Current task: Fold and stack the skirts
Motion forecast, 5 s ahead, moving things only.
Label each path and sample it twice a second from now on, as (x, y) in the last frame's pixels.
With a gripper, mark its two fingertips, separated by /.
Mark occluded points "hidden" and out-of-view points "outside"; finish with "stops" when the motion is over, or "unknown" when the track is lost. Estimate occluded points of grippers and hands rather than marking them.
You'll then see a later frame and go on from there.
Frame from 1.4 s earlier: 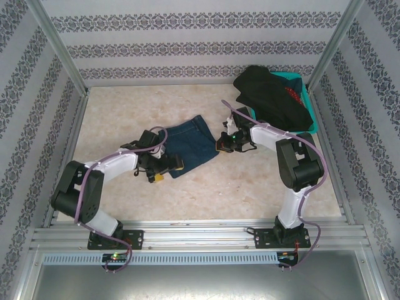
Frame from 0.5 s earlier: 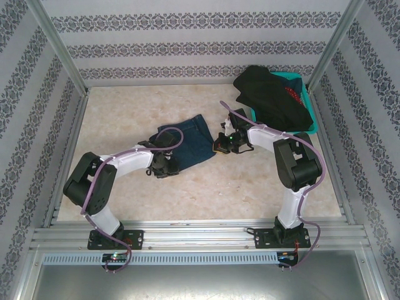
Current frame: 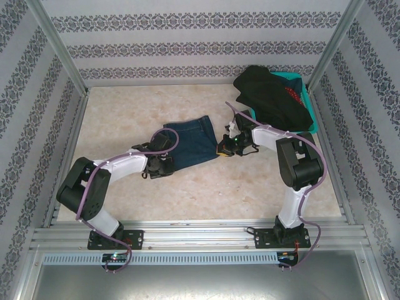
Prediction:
blue denim skirt: (189, 144) (188, 144) (187, 144) (164, 136) (126, 122) (124, 118) (126, 118) stops
black skirt: (273, 99) (273, 99) (273, 99) (273, 99) (273, 99) (273, 99) (273, 99) (271, 99) (245, 89) (219, 114) (196, 146)
robot's left gripper: (168, 173)/(168, 173) (151, 163)/(171, 157) (158, 154)/(167, 150) (145, 136)/(146, 136) (102, 121)/(103, 121) (90, 106)/(110, 110) (122, 127)/(138, 118) (141, 131)/(155, 119) (137, 115)/(151, 103) (131, 111)/(147, 99) (150, 125)/(167, 117)
robot's right gripper: (219, 152)/(219, 153) (221, 138)/(233, 143) (205, 134)/(222, 139) (206, 133)/(224, 138) (207, 129)/(225, 134) (244, 112)/(264, 119) (271, 100)/(291, 100) (280, 103)/(280, 103) (264, 67)/(265, 67) (227, 84)/(228, 84) (219, 121)/(219, 121)

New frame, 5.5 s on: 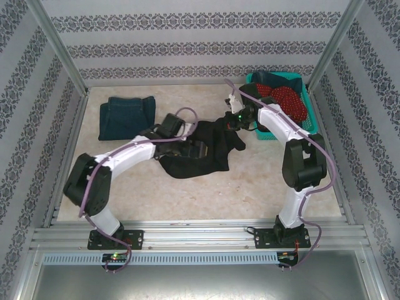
black skirt: (197, 147) (199, 146) (198, 109) (197, 118) (197, 139) (196, 141) (196, 141) (194, 139) (191, 136) (187, 133) (186, 138)
robot's left gripper: (185, 150)/(203, 152) (203, 151)/(203, 151) (172, 64)/(173, 64) (168, 97)/(172, 99) (148, 141)/(168, 141) (141, 160)/(157, 151) (152, 158)/(159, 153) (156, 156)/(157, 155) (144, 123)/(144, 123) (130, 102)/(130, 102) (141, 83)/(146, 81)
robot's right gripper: (222, 128)/(222, 128) (222, 125)/(223, 125) (225, 79)/(226, 78) (217, 119)/(220, 117) (228, 139)/(246, 141) (228, 151)/(244, 158) (230, 154)/(243, 160) (233, 156)/(235, 156) (242, 132)/(242, 132) (250, 115)/(250, 115) (236, 101)/(239, 102)

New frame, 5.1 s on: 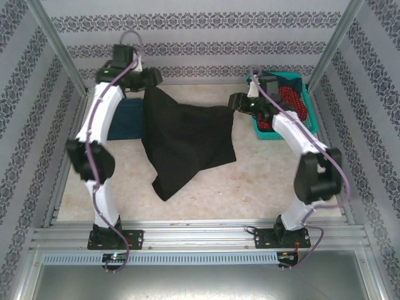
black skirt: (186, 139) (185, 139) (185, 139) (185, 139) (185, 139) (185, 139) (185, 139) (187, 138) (191, 112) (188, 137) (187, 151)
robot's left gripper: (146, 83)/(158, 79) (140, 127)/(158, 120) (148, 143)/(157, 138) (153, 137)/(153, 137) (147, 129)/(148, 129) (149, 131)/(150, 131) (150, 132)/(150, 131) (149, 131)/(150, 131) (130, 85)/(131, 85) (120, 82)/(121, 82) (143, 97)/(159, 90)
robot's right gripper: (230, 101)/(237, 103) (227, 116)/(243, 123) (224, 119)/(241, 125) (223, 118)/(240, 124) (222, 113)/(235, 118) (218, 112)/(231, 118) (221, 116)/(231, 120) (228, 118)/(229, 118) (249, 85)/(249, 85) (254, 94)/(255, 94) (218, 103)/(237, 107)

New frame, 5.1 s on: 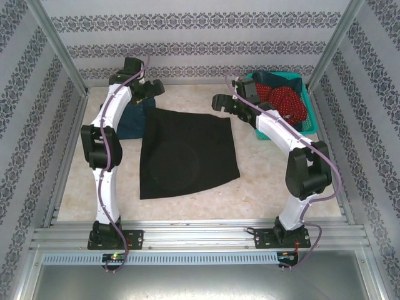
black skirt: (187, 153) (187, 153) (192, 149) (198, 145) (199, 145) (202, 143) (202, 139) (202, 137) stops
robot's left gripper: (141, 99)/(159, 91) (154, 128)/(171, 118) (162, 119)/(177, 109) (167, 106)/(182, 99) (184, 108)/(199, 101) (197, 105)/(209, 98) (164, 114)/(182, 106) (149, 173)/(163, 165) (162, 175)/(169, 170) (162, 171)/(171, 166) (163, 167)/(164, 167)
robot's right gripper: (216, 102)/(236, 105) (203, 114)/(220, 120) (201, 110)/(217, 118) (208, 105)/(224, 113) (219, 126)/(237, 132) (215, 157)/(233, 163) (210, 136)/(228, 143) (237, 140)/(256, 148) (243, 152)/(261, 158) (242, 150)/(252, 151) (246, 149)/(247, 149)

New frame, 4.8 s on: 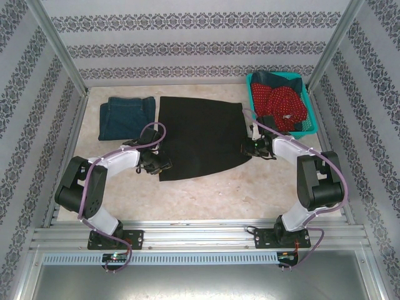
black skirt: (202, 137) (199, 131) (198, 130) (199, 136) (199, 136) (199, 137) (198, 136) (196, 131) (194, 126) stops
robot's left gripper: (164, 169)/(169, 166) (155, 154)/(155, 154) (155, 146)/(162, 143) (150, 157)/(162, 151) (149, 178)/(160, 172) (156, 178)/(162, 174) (157, 177)/(158, 177) (150, 161)/(151, 161) (151, 153)/(151, 153) stops
robot's right gripper: (244, 150)/(248, 150) (246, 139)/(246, 139) (238, 130)/(243, 132) (244, 144)/(258, 153) (241, 153)/(254, 160) (240, 153)/(253, 160) (240, 156)/(248, 160) (232, 131)/(232, 131) (225, 124)/(233, 126) (232, 132)/(243, 140) (227, 128)/(235, 138)

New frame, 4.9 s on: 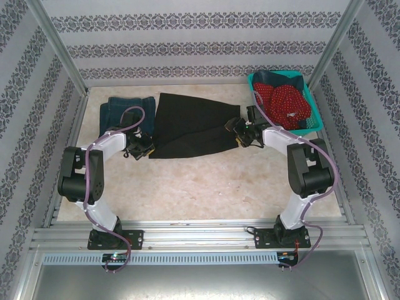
black skirt: (194, 127) (194, 127) (194, 127) (194, 127) (200, 121) (191, 114) (190, 84) (194, 142) (189, 155) (189, 151) (190, 147)
robot's left gripper: (151, 150)/(152, 150) (152, 152)/(152, 151) (152, 151)/(152, 151) (151, 149)/(151, 149) (139, 115)/(139, 115) (134, 62)/(134, 61) (130, 63)/(130, 63) (139, 175)/(139, 175) (142, 135)/(143, 134) (149, 115)/(149, 114) (145, 112)/(145, 112)
robot's right gripper: (228, 128)/(236, 138) (229, 132)/(233, 138) (231, 135)/(234, 139) (233, 136)/(233, 136) (251, 118)/(251, 118) (248, 72)/(249, 72) (245, 76)/(245, 76) (238, 168)/(238, 168) (240, 150)/(241, 150) (243, 142)/(244, 142) (243, 134)/(243, 134)

